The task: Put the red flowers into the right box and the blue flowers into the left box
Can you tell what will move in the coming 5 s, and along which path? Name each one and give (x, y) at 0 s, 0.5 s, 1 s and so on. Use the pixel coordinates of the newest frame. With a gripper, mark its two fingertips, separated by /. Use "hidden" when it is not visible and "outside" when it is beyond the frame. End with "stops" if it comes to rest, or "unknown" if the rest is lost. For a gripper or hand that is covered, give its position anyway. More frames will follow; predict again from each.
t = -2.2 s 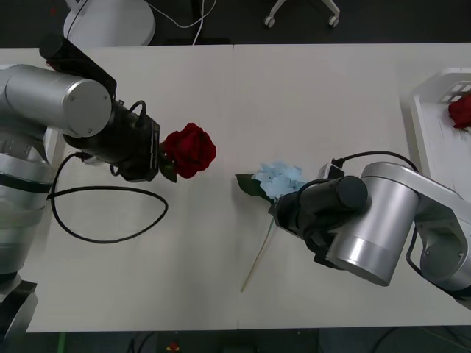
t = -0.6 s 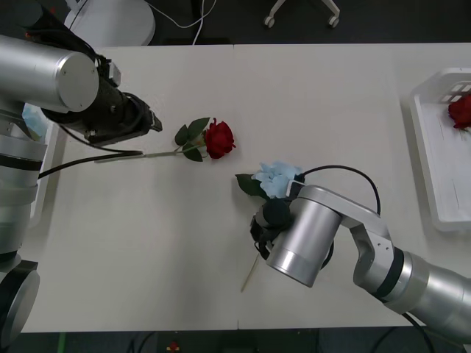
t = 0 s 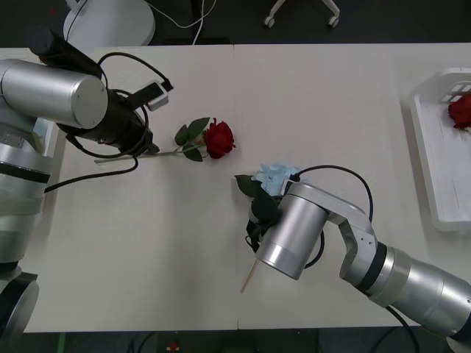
blue hydrangea: (275, 214) (284, 168) (278, 93) (260, 46) (251, 40) (249, 40) (242, 40) (233, 40) stops
robot's left gripper: (155, 147)/(131, 116) (167, 166)/(148, 134) (178, 177)/(161, 146) (197, 161)/(180, 134) (199, 164)/(180, 134) (173, 148)/(149, 121) (162, 151)/(142, 136) (217, 140)/(194, 139) (241, 121)/(214, 122) (263, 114)/(235, 113) (254, 116)/(247, 115)
robot's right gripper: (263, 230)/(278, 235) (273, 213)/(273, 213) (287, 109)/(288, 109) (256, 67)/(256, 66) (250, 65)/(250, 65) (249, 65)/(249, 65) (239, 66)/(240, 66) (228, 67)/(229, 67) stops

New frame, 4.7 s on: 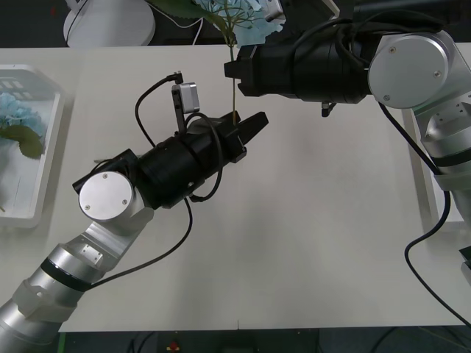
blue hydrangea: (230, 40) (229, 41) (210, 39) (134, 32) (16, 77) hidden hidden (6, 110) (12, 110) (17, 109) (21, 110)
robot's left gripper: (263, 115)/(240, 114) (250, 116)/(250, 116) (243, 114)/(243, 114) (149, 94)/(148, 94) (32, 130)/(32, 130) outside outside outside (65, 129)/(17, 143) (151, 148)/(115, 133) (173, 144)/(149, 116)
robot's right gripper: (226, 68)/(226, 68) (225, 68)/(226, 67) (216, 66)/(234, 63) (250, 65)/(275, 59) (331, 102)/(341, 76) (359, 102)/(363, 66) (368, 113)/(371, 69) (373, 111)/(376, 67) (370, 115)/(374, 72) stops

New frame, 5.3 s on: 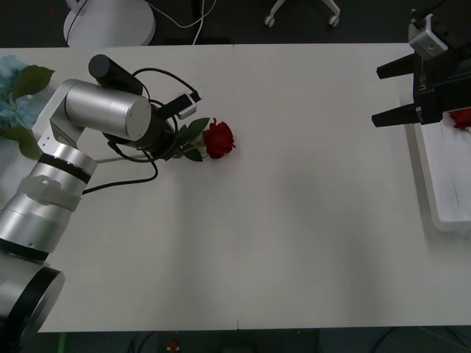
red rose: (177, 146) (177, 146) (176, 145) (176, 145) (187, 126) (204, 115) (245, 98) (259, 96) (272, 94) (286, 92) (275, 94)
robot's left gripper: (181, 151)/(160, 122) (191, 156)/(172, 126) (187, 154)/(180, 143) (186, 149)/(186, 148) (193, 135)/(193, 135) (207, 114)/(207, 114) (252, 98)/(252, 98) (291, 81)/(291, 81) (291, 80)/(291, 81) (291, 80)/(291, 81) (292, 78)/(279, 89)
robot's right gripper: (373, 117)/(377, 75) (373, 117)/(377, 75) (373, 116)/(376, 75) (372, 116)/(376, 75) (373, 116)/(376, 75) (380, 121)/(383, 83) (390, 145)/(384, 111) (359, 183)/(356, 151) (331, 191)/(327, 160) (312, 192)/(311, 186) (309, 187)/(309, 186)

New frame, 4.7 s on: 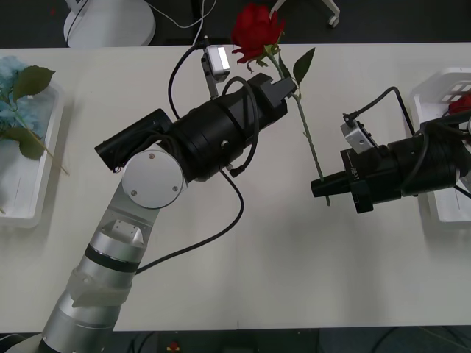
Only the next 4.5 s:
red rose: (286, 90) (268, 97) (283, 89) (400, 70) (468, 74) hidden hidden hidden hidden hidden
robot's left gripper: (291, 81)/(290, 81) (280, 78)/(259, 96) (209, 111)/(185, 117) (186, 136)/(164, 116) (190, 157)/(172, 122) stops
robot's right gripper: (311, 189)/(311, 189) (309, 185)/(309, 185) (328, 169)/(328, 169) (451, 141)/(451, 141) outside outside outside outside (404, 148)/(412, 104) (352, 158)/(349, 111)

